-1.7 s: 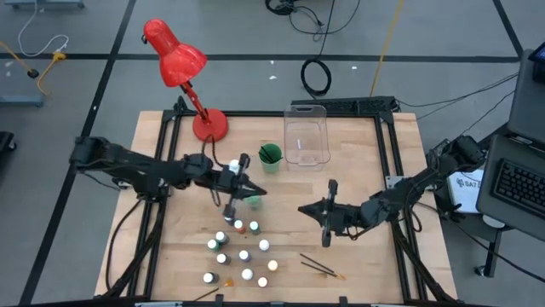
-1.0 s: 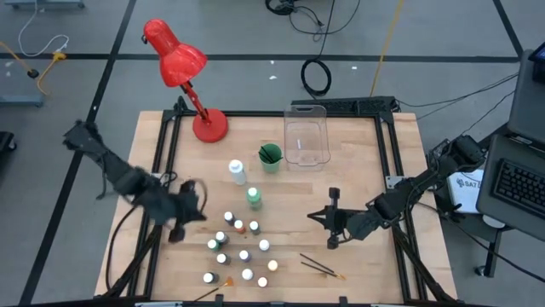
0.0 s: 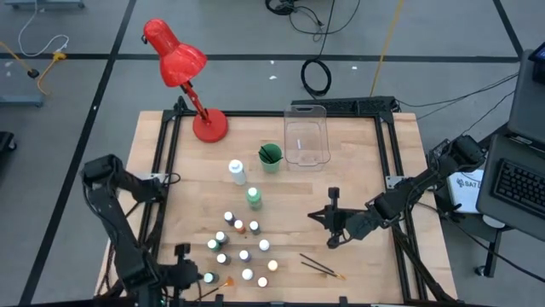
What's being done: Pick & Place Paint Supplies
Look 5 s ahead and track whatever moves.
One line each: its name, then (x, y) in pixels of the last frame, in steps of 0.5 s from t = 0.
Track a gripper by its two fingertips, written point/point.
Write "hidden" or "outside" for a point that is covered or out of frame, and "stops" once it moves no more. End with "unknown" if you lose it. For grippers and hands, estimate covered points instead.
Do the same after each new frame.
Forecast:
black paintbrush with orange bristles: (323, 266) (323, 266) (323, 266) (323, 266) (323, 266) (323, 266) (323, 262) (322, 252) (322, 242) (312, 219) (288, 178)
robot's left gripper: (203, 278)/(203, 278) (225, 199)/(225, 199) (234, 190)/(234, 190) stops
robot's right gripper: (308, 214)/(308, 214) (316, 232)/(316, 232) (335, 264)/(335, 264) (311, 254)/(311, 248) (306, 261)/(307, 251) (308, 260)/(309, 253) (314, 244)/(315, 240) (328, 234)/(328, 234) (317, 228)/(317, 228) (300, 221)/(300, 221) (271, 167)/(271, 167)

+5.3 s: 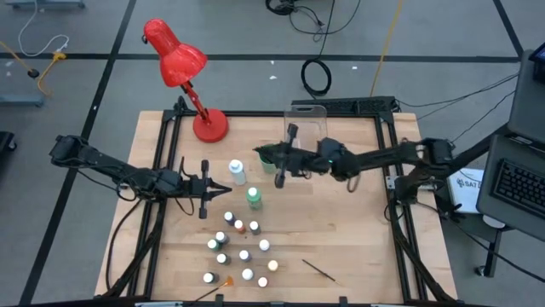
robot's right gripper: (257, 146)/(257, 146) (252, 140)/(252, 140) (261, 142)/(261, 142) (265, 139)/(265, 139) (264, 146)/(266, 142) (284, 182)/(286, 173) (306, 292)/(305, 281) (329, 287)/(333, 277) (336, 290)/(340, 280) (344, 276)/(347, 270) (344, 266)/(344, 265)

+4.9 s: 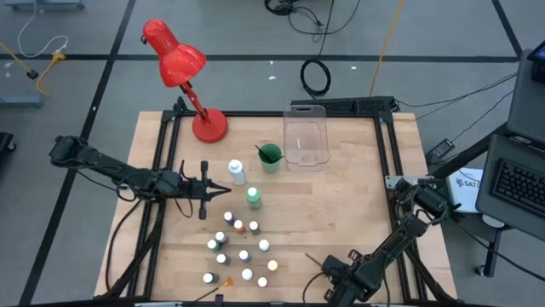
thin black paintbrush: (321, 265) (309, 241) (286, 222) (274, 208) (279, 205) (278, 203) (277, 203) (277, 198) (276, 175) (275, 151) (276, 148)
robot's left gripper: (232, 190)/(232, 191) (232, 189)/(232, 190) (232, 187)/(232, 188) (253, 208)/(252, 212) (257, 196)/(252, 216) (273, 201)/(267, 218) (275, 201)/(268, 218) (273, 206)/(273, 207) (266, 176)/(266, 176) (274, 142)/(275, 142) (278, 144)/(278, 144)
robot's right gripper: (346, 267)/(346, 267) (325, 251)/(325, 250) (303, 230)/(303, 230) (279, 206)/(279, 206) (279, 204)/(279, 204) (278, 201)/(278, 201) (278, 201)/(278, 200) (278, 200)/(278, 199) (283, 207)/(283, 207) (286, 217)/(286, 217) (287, 218)/(287, 218)

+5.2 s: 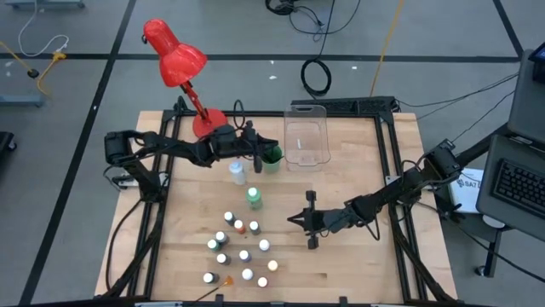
yellow paint bottle: (272, 267) (272, 267) (272, 267) (272, 267) (272, 267) (272, 267) (272, 267) (272, 267) (272, 267) (272, 266) (278, 244)
robot's left gripper: (278, 143)/(278, 143) (278, 145)/(279, 146) (278, 145)/(279, 152) (232, 172)/(232, 173) (227, 171)/(227, 171) (227, 171)/(227, 171) (225, 169)/(226, 169) (225, 166)/(225, 166) stops
robot's right gripper: (287, 218)/(287, 218) (287, 218)/(287, 218) (287, 218)/(287, 218) (287, 219)/(287, 219) (286, 219)/(286, 219) (286, 223)/(286, 223) (284, 233)/(284, 233) (281, 246)/(278, 236) (272, 271)/(268, 254) stops

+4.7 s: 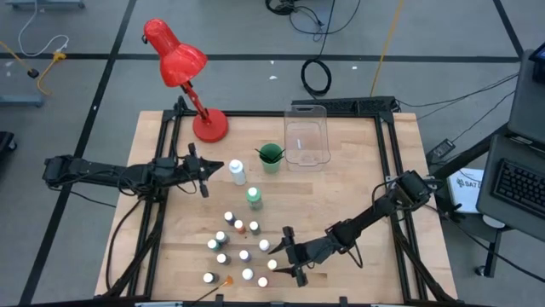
yellow paint bottle: (272, 266) (281, 229) (290, 191) (297, 146) (298, 113) (295, 114) (295, 116) (295, 121) stops
robot's right gripper: (272, 270)/(269, 254) (271, 267)/(270, 261) (282, 248)/(280, 241) (298, 129)/(301, 124) (293, 111)/(296, 107) (294, 109)/(297, 106) (294, 111)/(297, 108) (294, 115)/(298, 111) (291, 113)/(297, 106) (301, 155)/(303, 143) (318, 169)/(319, 157)

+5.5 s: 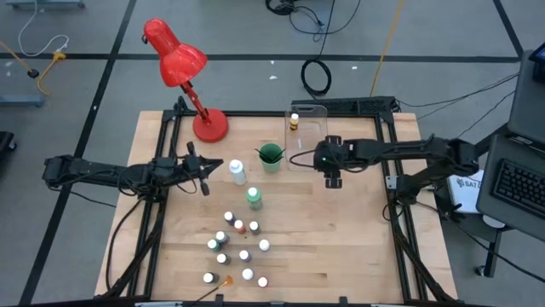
yellow paint bottle: (294, 122) (303, 120) (308, 130) (311, 143) (314, 156) stops
clear plastic container: (307, 137) (313, 137) (315, 146) (317, 156) (319, 166) stops
small white paint bottle: (264, 246) (264, 246) (264, 246) (264, 246) (264, 246) (264, 246) (264, 246) (268, 251) (274, 257) (279, 264) (282, 267)
robot's right gripper: (322, 167)/(323, 157) (323, 167)/(323, 165) (329, 180)/(329, 179) (333, 193)/(333, 193) (335, 202)/(334, 199) (327, 204)/(325, 195) (289, 230)/(285, 218) (263, 258)/(258, 242) (263, 257)/(259, 242) (263, 259)/(259, 245) (272, 279)/(265, 264)

